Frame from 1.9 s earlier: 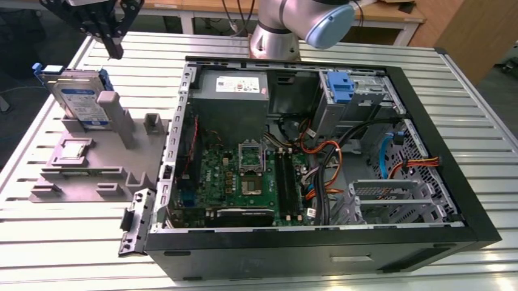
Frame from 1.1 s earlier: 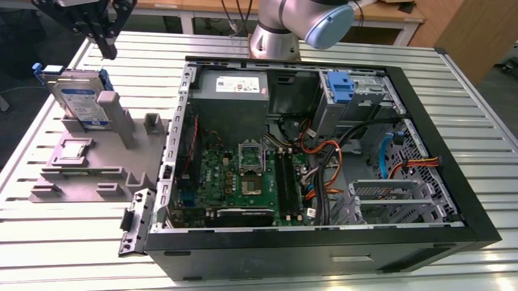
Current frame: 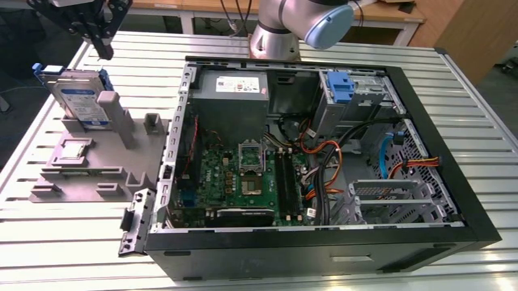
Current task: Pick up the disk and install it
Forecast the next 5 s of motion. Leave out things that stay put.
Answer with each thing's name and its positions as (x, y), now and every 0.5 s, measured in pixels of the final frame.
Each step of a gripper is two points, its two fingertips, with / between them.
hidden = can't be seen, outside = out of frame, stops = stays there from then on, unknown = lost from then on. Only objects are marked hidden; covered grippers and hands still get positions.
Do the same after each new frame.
gripper: (111, 59)/(111, 59) (110, 59)/(110, 59) (110, 59)/(110, 59) (109, 59)/(109, 59) (109, 59)/(108, 59) (108, 59)/(108, 59) (108, 59)/(107, 59) (107, 59)/(107, 59) (105, 59)/(105, 59) (101, 59)/(101, 59) (100, 58)/(99, 58)

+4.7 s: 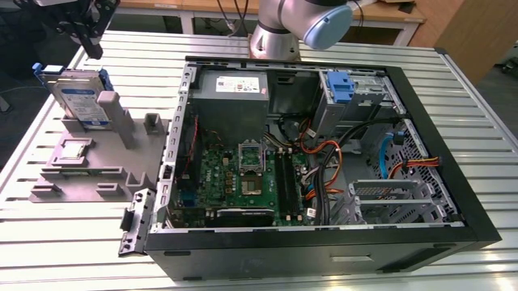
gripper: (100, 59)/(100, 59) (98, 57)/(98, 57) (88, 56)/(88, 56) (77, 56)/(77, 56) (70, 57)/(70, 57) (66, 57)/(66, 57) (66, 57)/(65, 57) (64, 57)/(64, 57) (57, 58)/(57, 58) (53, 59)/(53, 59) (50, 60)/(50, 60)

